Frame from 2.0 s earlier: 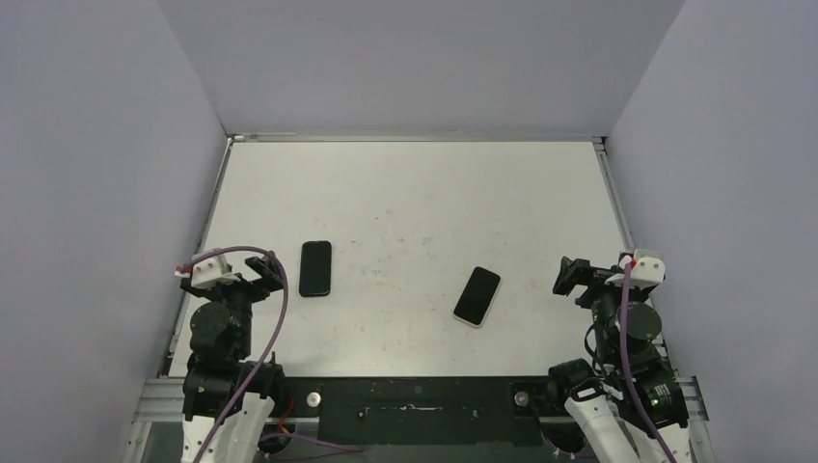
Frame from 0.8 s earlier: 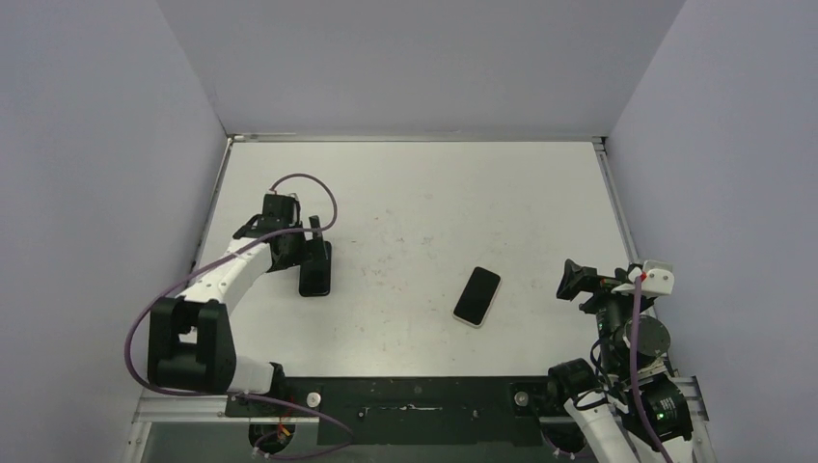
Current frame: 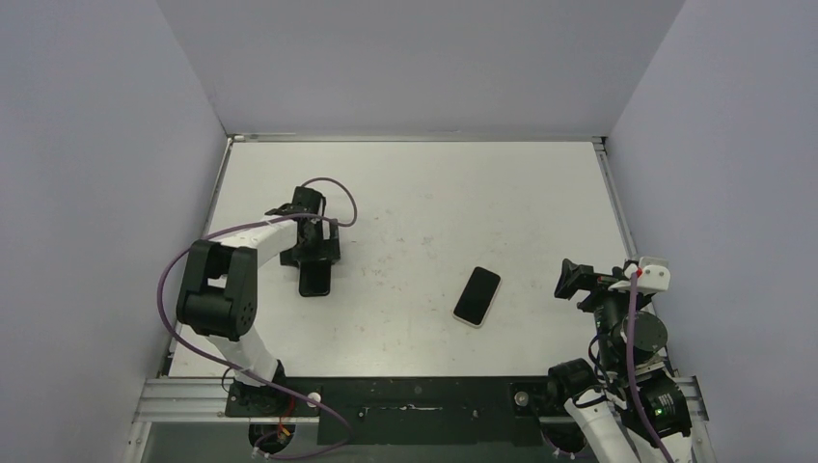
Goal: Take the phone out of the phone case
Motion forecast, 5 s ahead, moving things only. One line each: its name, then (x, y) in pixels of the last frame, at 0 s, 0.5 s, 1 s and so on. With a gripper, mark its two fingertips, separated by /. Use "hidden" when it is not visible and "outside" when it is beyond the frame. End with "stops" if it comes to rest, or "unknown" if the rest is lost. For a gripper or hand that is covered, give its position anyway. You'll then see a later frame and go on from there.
black phone: (316, 267) (316, 267) (333, 266) (353, 270) (369, 266) (382, 261) (400, 248) (412, 251) (409, 258) (407, 268) (403, 264)
black phone case: (316, 267) (316, 267) (333, 266) (353, 270) (369, 266) (382, 261) (400, 248) (412, 251) (409, 258) (407, 268) (403, 264)
robot's left gripper: (297, 265)/(333, 262) (305, 261)/(331, 259) (322, 259)/(346, 254) (345, 265)/(364, 255) (363, 259)/(378, 246) (370, 257)/(386, 245) (367, 242)/(387, 236) (356, 206)/(377, 237) (378, 221)/(385, 262) (395, 248)/(395, 272) (397, 266)/(397, 271)
robot's right gripper: (565, 259)/(614, 266) (562, 259)/(611, 264) (514, 238)/(558, 227) (441, 261)/(472, 249) (377, 286)/(407, 272) (381, 270)/(385, 269) (393, 256)/(397, 254) (419, 257)/(423, 254) (414, 274)/(415, 269) stops

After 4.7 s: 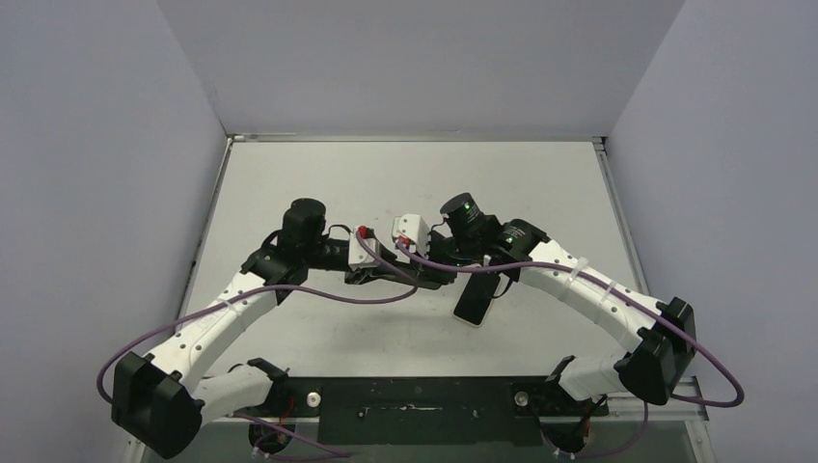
black phone: (406, 271) (399, 257) (393, 236) (398, 220) (403, 214) (407, 219) (410, 224) (403, 231) (394, 236) (390, 232) (389, 220)
black phone case: (406, 271) (399, 257) (393, 236) (398, 220) (403, 214) (407, 219) (410, 224) (403, 231) (394, 236) (390, 232) (389, 220)
robot's left gripper: (398, 259)/(397, 272) (392, 263)/(392, 267) (372, 232)/(375, 235) (371, 216)/(373, 216) (384, 219)/(385, 219) (374, 219)/(382, 221) (374, 200)/(387, 205) (383, 207)/(390, 211) (394, 213)/(396, 213) (390, 207)/(391, 207) (376, 200)/(376, 198)
robot's right gripper: (416, 277)/(417, 271) (421, 267)/(428, 232) (438, 237)/(460, 209) (412, 222)/(425, 214) (402, 213)/(405, 212) (416, 213)/(417, 212) (412, 223)/(413, 222) (402, 233)/(403, 230) (393, 237)/(394, 235) (394, 234)/(399, 221) (414, 232)/(426, 214)

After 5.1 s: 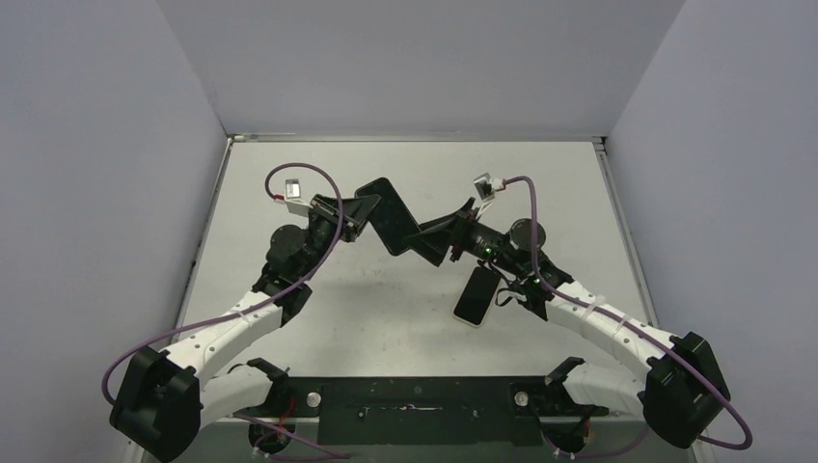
black phone: (389, 216) (391, 209) (392, 205) (393, 201) (393, 200) (391, 204) (386, 216) (387, 225) stops
black phone case: (389, 216) (391, 209) (392, 205) (393, 201) (393, 200) (391, 204) (386, 216) (387, 225) stops
robot's left gripper: (378, 197)/(378, 195) (378, 190)/(378, 188) (378, 189)/(378, 186) (379, 188)/(378, 186) (382, 183)/(381, 179) (383, 189)/(382, 185) (377, 194)/(377, 191) (387, 202)/(387, 201) (391, 204)/(391, 203) stops
robot's right gripper: (404, 238)/(418, 225) (399, 231)/(412, 225) (397, 231)/(405, 226) (395, 235)/(398, 233) (394, 231)/(398, 227) (392, 243)/(395, 237) (405, 250)/(417, 225) (409, 266)/(414, 235) (402, 268)/(402, 243) (396, 268)/(394, 257) (396, 270)/(396, 264)

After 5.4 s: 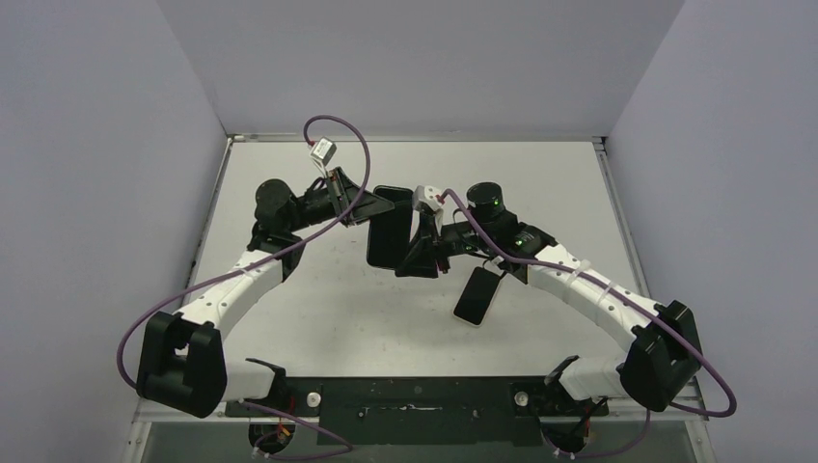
black phone: (390, 228) (388, 233) (386, 232) (380, 222) (376, 215) (375, 213) (374, 211) (381, 211) (387, 212) (389, 214) (403, 198)
black phone case: (390, 228) (388, 233) (386, 232) (380, 223) (376, 215) (375, 213) (374, 211) (381, 211) (387, 212) (389, 214) (403, 198)
robot's left gripper: (395, 206)/(395, 204) (407, 213)/(407, 210) (405, 210)/(405, 207) (386, 199)/(386, 196) (375, 191)/(375, 189) (375, 188)/(375, 186) (373, 189)/(373, 187) (378, 184)/(377, 182) (385, 186)/(385, 184) (390, 188)/(390, 186) (382, 202)/(387, 200)
robot's right gripper: (395, 271)/(395, 264) (393, 278)/(393, 270) (399, 263)/(402, 247) (404, 254)/(418, 232) (391, 244)/(404, 237) (387, 244)/(398, 240) (387, 240)/(398, 238) (386, 233)/(397, 233) (384, 234)/(392, 234) (388, 231)/(389, 232) (394, 224)/(395, 224)

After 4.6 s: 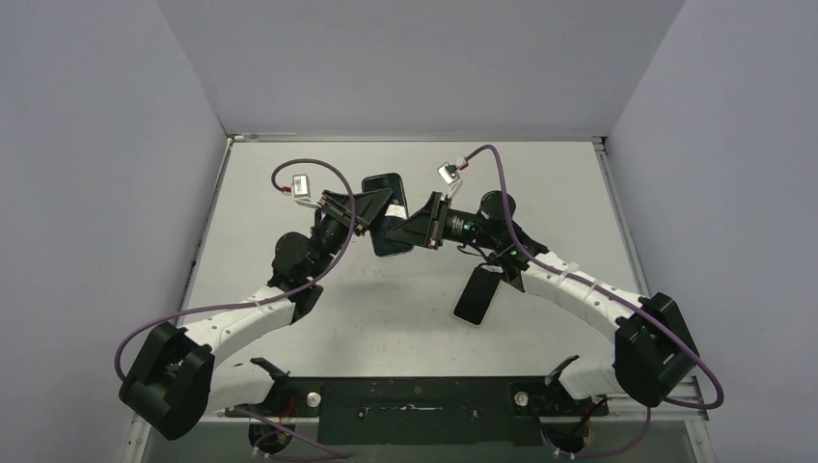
black phone: (387, 215) (409, 192) (414, 186) (414, 184) (415, 183) (412, 187) (409, 190) (409, 193) (418, 222) (435, 231) (444, 234)
black phone case: (387, 215) (409, 192) (414, 186) (414, 184) (415, 183) (412, 187) (409, 190) (409, 187) (385, 170) (371, 197) (344, 209)
robot's left gripper: (391, 192)/(391, 189) (374, 203)/(380, 203) (379, 221)/(389, 221) (384, 228)/(396, 226) (390, 223)/(400, 224) (394, 218)/(402, 218) (401, 208)/(402, 208) (399, 202)/(400, 202) (378, 184)/(380, 183) (380, 226)/(382, 225) (334, 220)/(335, 218)
robot's right gripper: (387, 233)/(388, 233) (403, 212)/(405, 213) (409, 204)/(410, 205) (409, 202)/(410, 203) (409, 202)/(410, 203) (407, 206)/(408, 207) (404, 211)/(405, 212) (404, 214)/(405, 214) (414, 244)/(416, 244) (438, 250)/(440, 250) (443, 252)/(445, 252)

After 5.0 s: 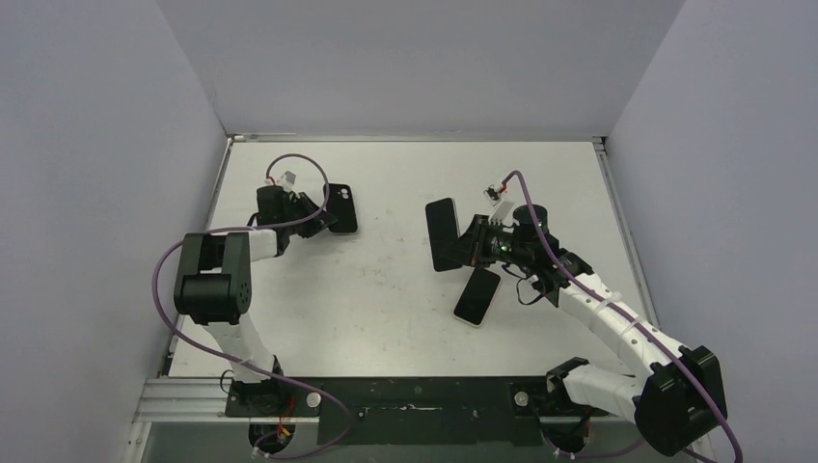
black phone: (444, 234) (444, 236) (442, 239) (428, 241) (419, 242) (413, 245) (392, 255) (340, 263) (330, 265) stops
robot's left gripper: (334, 220)/(336, 219) (315, 223)/(326, 217) (300, 230)/(327, 214) (356, 233)/(384, 220) (398, 240)/(427, 231) (400, 243)/(429, 236) (382, 249)/(407, 245) (326, 258)/(353, 256) (317, 264)/(343, 265) stops
robot's right gripper: (443, 252)/(445, 252) (443, 254)/(446, 254) (440, 256)/(443, 256) (425, 257)/(428, 257) (416, 259)/(419, 259) (410, 263)/(413, 262) (399, 264)/(420, 258) (420, 256)/(451, 247) (441, 253)/(474, 248) stops

